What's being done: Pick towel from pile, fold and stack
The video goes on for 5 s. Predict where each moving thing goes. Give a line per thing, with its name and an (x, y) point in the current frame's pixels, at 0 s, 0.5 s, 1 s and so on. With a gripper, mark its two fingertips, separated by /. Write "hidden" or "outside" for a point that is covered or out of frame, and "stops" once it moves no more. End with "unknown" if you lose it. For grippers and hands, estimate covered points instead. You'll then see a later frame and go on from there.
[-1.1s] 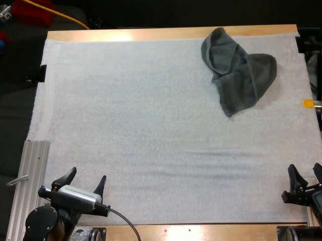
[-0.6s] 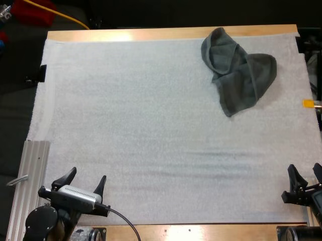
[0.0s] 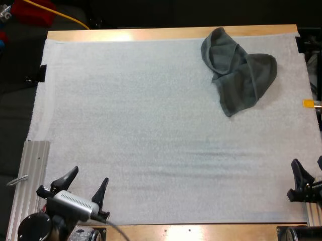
dark gray towel: (245, 82) (245, 82) (245, 82) (245, 82) (245, 82) (244, 82) (243, 83) (251, 76) (260, 61) (260, 39) (250, 64)
dark gray towel: (224, 55) (224, 55) (224, 55) (224, 55) (224, 55) (224, 56) (224, 56) (231, 73) (238, 87) (242, 77) (239, 84)
robot's left gripper: (79, 171)/(106, 181) (96, 151)/(121, 168) (110, 139)/(133, 156) (110, 135)/(133, 153) stops
robot's right gripper: (294, 163)/outside (285, 150)/(311, 137) (277, 139)/(301, 127) (273, 104)/(296, 97) (262, 89)/(282, 87) (255, 78)/(274, 78) (247, 81)/(249, 81) (261, 63)/(263, 63) (264, 53)/(267, 52) (270, 19)/(272, 19) (251, 58)/(257, 58)

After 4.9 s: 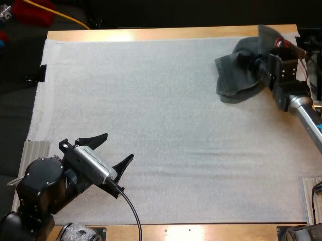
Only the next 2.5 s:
dark gray towel: (250, 64) (251, 66) (253, 68) (253, 70) (235, 81) (179, 116)
robot's right gripper: (255, 49)/(258, 49) (244, 59)/(270, 61) (256, 66)/(258, 66) (273, 29)/(273, 29) (223, 56)/(224, 56) (177, 92)/(177, 92)

